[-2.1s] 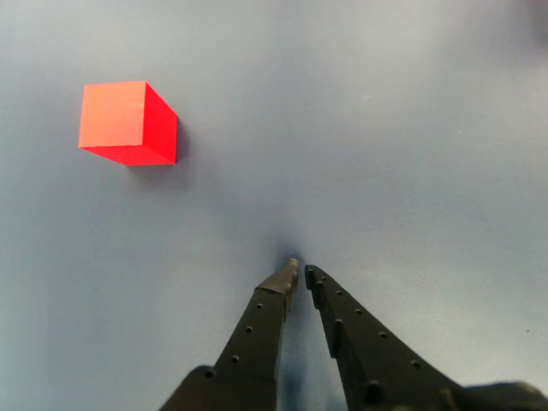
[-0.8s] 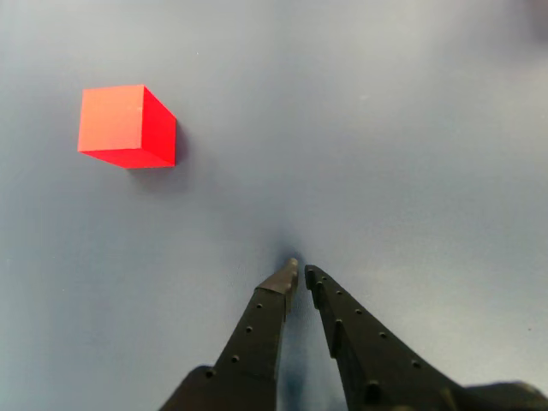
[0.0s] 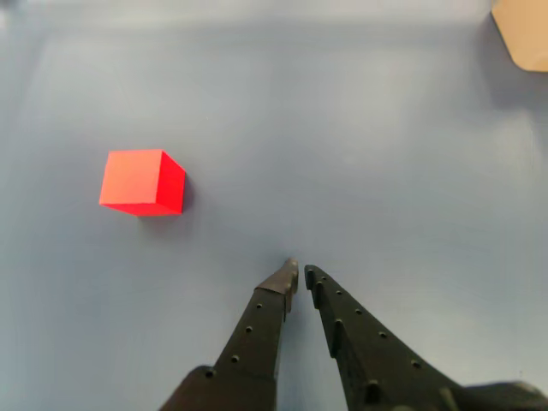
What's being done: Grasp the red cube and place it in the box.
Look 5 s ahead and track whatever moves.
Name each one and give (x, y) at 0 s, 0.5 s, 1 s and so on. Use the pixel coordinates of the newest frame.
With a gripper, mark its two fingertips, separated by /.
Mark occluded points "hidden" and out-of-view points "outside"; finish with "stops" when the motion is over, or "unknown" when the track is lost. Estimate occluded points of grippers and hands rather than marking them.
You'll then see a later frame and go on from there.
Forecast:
red cube: (143, 182) (183, 251) (232, 253) (245, 247) (258, 240) (271, 234) (269, 245) (267, 257) (264, 263) (262, 269) (261, 271)
black gripper: (293, 260)/(310, 267) (292, 260)/(310, 267) (291, 260)/(310, 267) (237, 266)/(310, 267) (184, 272)/(309, 267) (130, 277)/(309, 267) (130, 277)/(309, 267) (130, 277)/(309, 267) (130, 277)/(309, 267) (131, 277)/(309, 267) (136, 276)/(309, 267)

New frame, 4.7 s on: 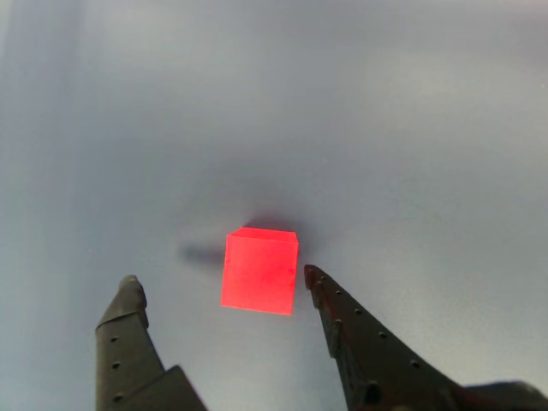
red cube: (260, 271) (261, 271) (271, 272) (273, 273) (276, 269) stops
black gripper: (131, 277)/(309, 267) (140, 275)/(309, 267) (141, 274)/(311, 267) (171, 266)/(311, 267) (226, 258)/(312, 267) (237, 256)/(313, 267) stops

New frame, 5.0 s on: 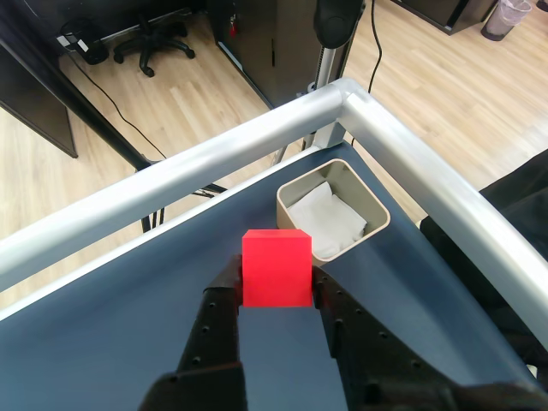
red cube: (277, 268) (277, 268) (277, 268) (277, 268) (277, 268) (277, 268) (275, 274) (282, 269) (279, 279) (275, 286) (288, 264)
black gripper: (237, 256)/(313, 267) (237, 256)/(313, 267) (237, 256)/(313, 267) (237, 256)/(313, 267) (237, 256)/(313, 267) (237, 256)/(313, 267) (209, 260)/(310, 267) (157, 273)/(310, 267) (135, 278)/(309, 267) (138, 277)/(309, 267) (248, 262)/(310, 267)

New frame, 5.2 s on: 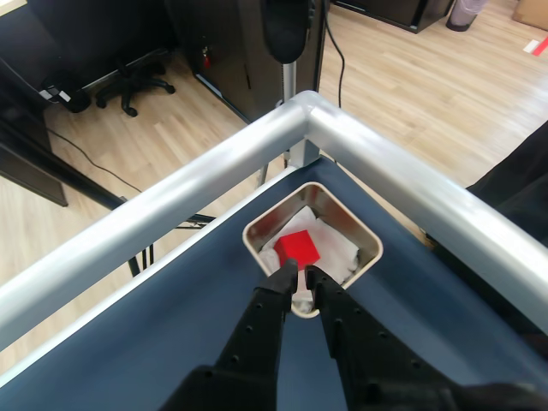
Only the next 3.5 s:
red cube: (296, 251) (401, 206) hidden hidden hidden hidden hidden hidden

